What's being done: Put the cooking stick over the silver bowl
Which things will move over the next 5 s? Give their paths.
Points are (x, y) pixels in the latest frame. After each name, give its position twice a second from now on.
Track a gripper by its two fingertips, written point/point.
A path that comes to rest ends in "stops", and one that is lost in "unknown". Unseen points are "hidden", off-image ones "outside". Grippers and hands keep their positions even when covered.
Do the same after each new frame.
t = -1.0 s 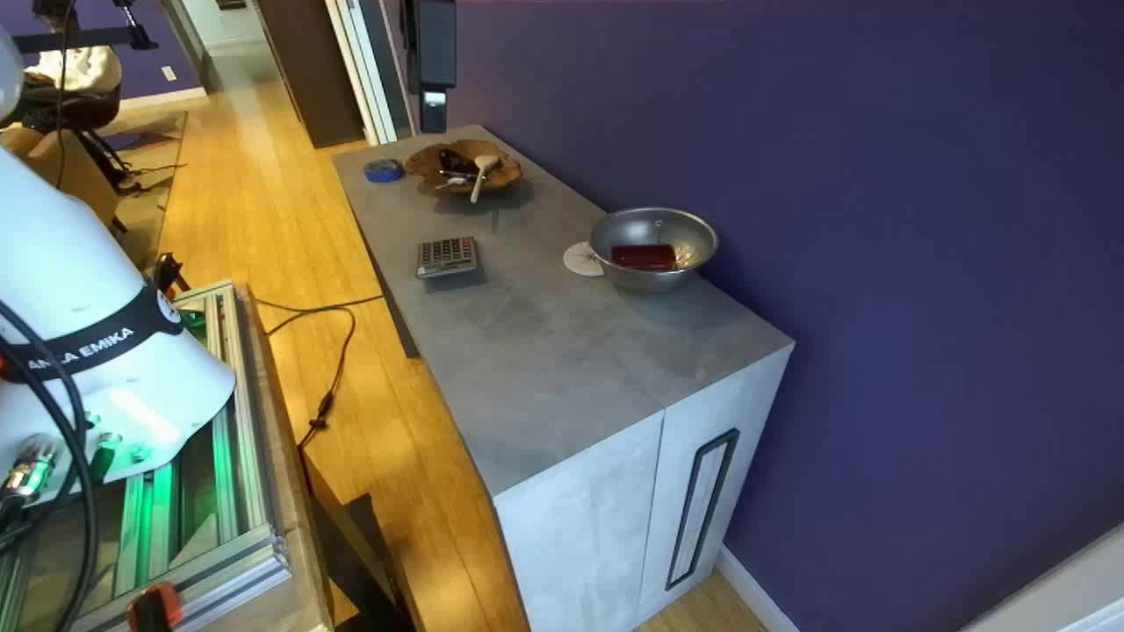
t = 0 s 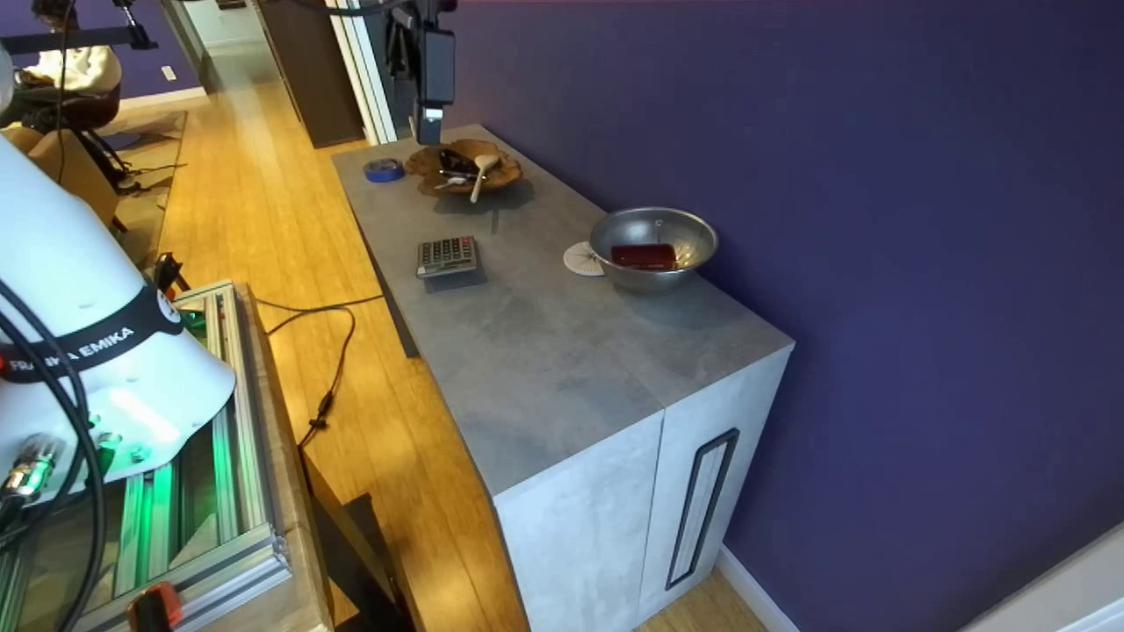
wooden cooking spoon: (481, 176) (481, 176) (481, 176) (481, 176) (481, 176) (481, 176) (486, 167) (491, 159) (497, 151) (512, 154) (527, 156)
gripper: (430, 143)/(408, 117) (427, 143)/(392, 139) (448, 122)/(413, 135) (456, 145)/(417, 151) (472, 188)/(430, 188) (487, 188)/(453, 190) (483, 200)/(472, 201) (474, 181)/(468, 182) (471, 190)/(464, 190) (482, 212)/(474, 212) (515, 190)/(506, 190)

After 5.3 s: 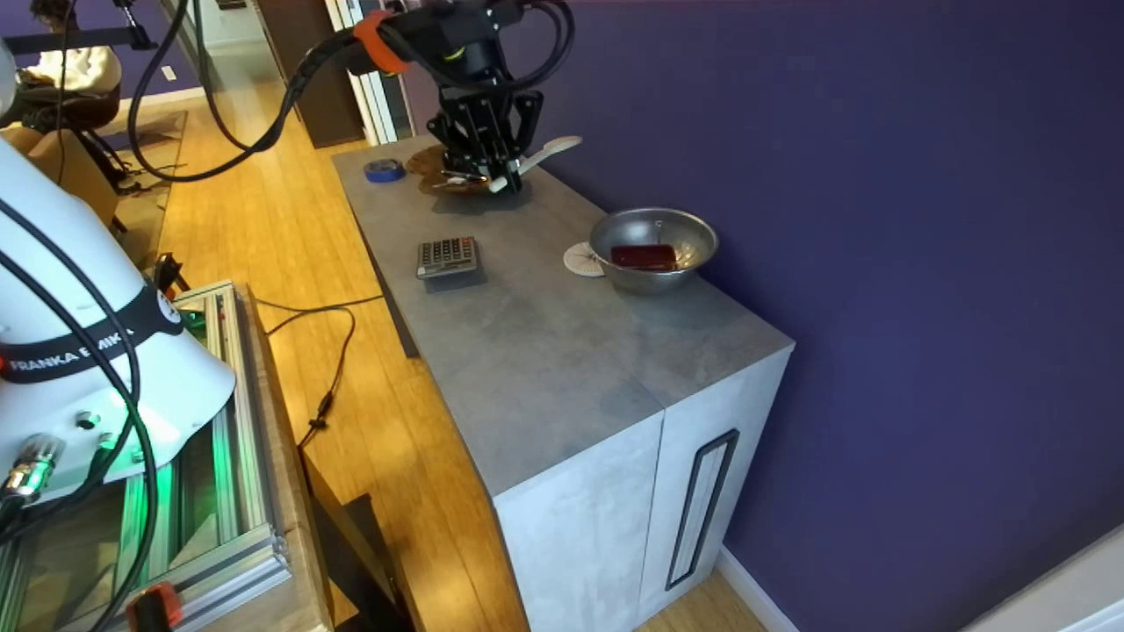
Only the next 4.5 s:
wooden cooking spoon: (537, 158) (547, 127) (558, 120) (575, 118) (597, 117) (608, 135) (615, 165) (631, 195) (645, 215) (653, 229)
gripper: (518, 191)/(508, 192) (556, 157)/(545, 160) (575, 157)/(565, 159) (590, 149)/(580, 151) (640, 147)/(630, 149) (656, 177)/(646, 180) (664, 215)/(655, 218) (676, 243)/(667, 246) (689, 261)/(680, 264) (702, 256)/(693, 259)

